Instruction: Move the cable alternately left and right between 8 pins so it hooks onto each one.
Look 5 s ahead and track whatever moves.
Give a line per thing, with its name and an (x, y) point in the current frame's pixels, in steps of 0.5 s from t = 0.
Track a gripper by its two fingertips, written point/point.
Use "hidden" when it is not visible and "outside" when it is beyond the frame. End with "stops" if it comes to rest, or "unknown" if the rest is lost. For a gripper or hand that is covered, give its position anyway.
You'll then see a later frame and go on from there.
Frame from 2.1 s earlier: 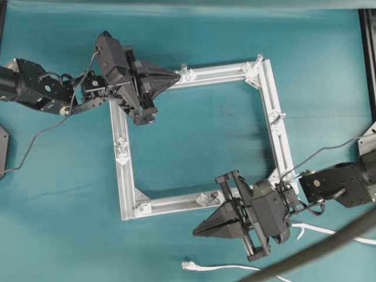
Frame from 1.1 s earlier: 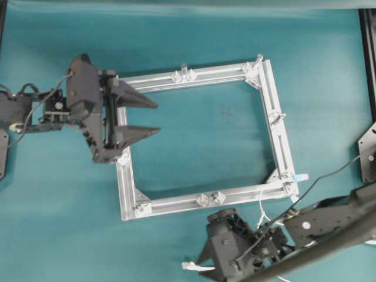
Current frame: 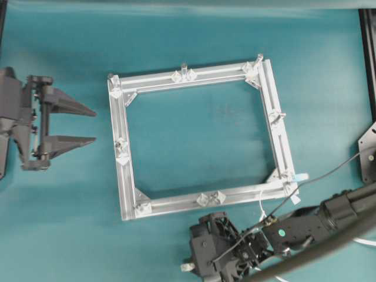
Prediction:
white flat cable: (291, 233) (296, 232) (300, 231) (292, 226) (286, 224) (282, 225) (278, 227) (272, 227) (259, 225) (246, 221) (243, 218)
left gripper: (96, 114)/(96, 139) (75, 116)/(74, 141) (54, 119)/(53, 143) (54, 119)/(53, 144) (54, 119)/(53, 144) (53, 119)/(53, 144) (53, 118)/(52, 143) (44, 114)/(43, 141) (46, 118)/(45, 143) stops
right gripper: (190, 263)/(192, 268) (216, 241)/(217, 245) (242, 219)/(241, 222) (215, 174)/(213, 177) (195, 159)/(192, 163) (185, 189)/(183, 192) (175, 218)/(173, 222) (142, 228)/(139, 231) (119, 223)/(116, 226) (104, 200)/(101, 203) (118, 166)/(115, 169)

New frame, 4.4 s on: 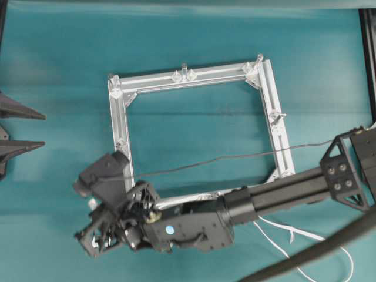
white flat cable: (247, 222) (243, 218) (240, 215) (235, 211) (231, 208) (225, 206) (216, 197) (207, 187) (201, 181) (199, 179) (199, 179)
right gripper: (100, 207)/(98, 210) (115, 174)/(112, 177) (130, 141)/(127, 143) (135, 111)/(132, 114) (125, 110)/(122, 113) (105, 112)/(102, 115) (99, 94)/(96, 97) (97, 72)/(94, 75) (98, 57)/(95, 60) (105, 49)/(102, 51) (111, 53)/(108, 56)

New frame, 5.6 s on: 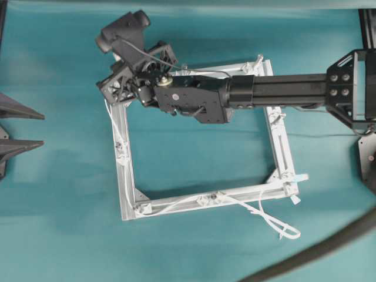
white flat cable: (198, 178) (197, 177) (195, 174) (193, 170) (191, 166) (189, 162) (189, 158) (188, 155) (187, 151) (186, 147) (185, 141)
right gripper: (122, 61)/(119, 63) (126, 73)/(123, 76) (138, 80)/(136, 83) (153, 86)/(150, 90) (174, 93)/(172, 96) (198, 93)/(196, 96) (209, 85)/(207, 88) (223, 82)/(222, 85) (238, 78)/(237, 82) (251, 71)/(250, 75) (260, 57)/(259, 61)

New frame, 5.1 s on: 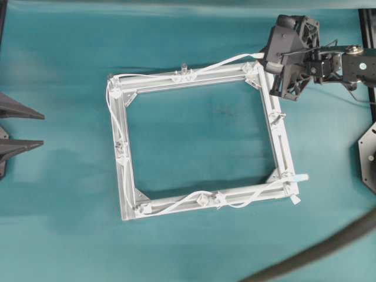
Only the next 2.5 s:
right gripper: (262, 54)/(261, 58) (256, 46)/(256, 50) (262, 39)/(261, 43) (273, 54)/(271, 57) (270, 64)/(269, 68) (268, 74)/(267, 78)

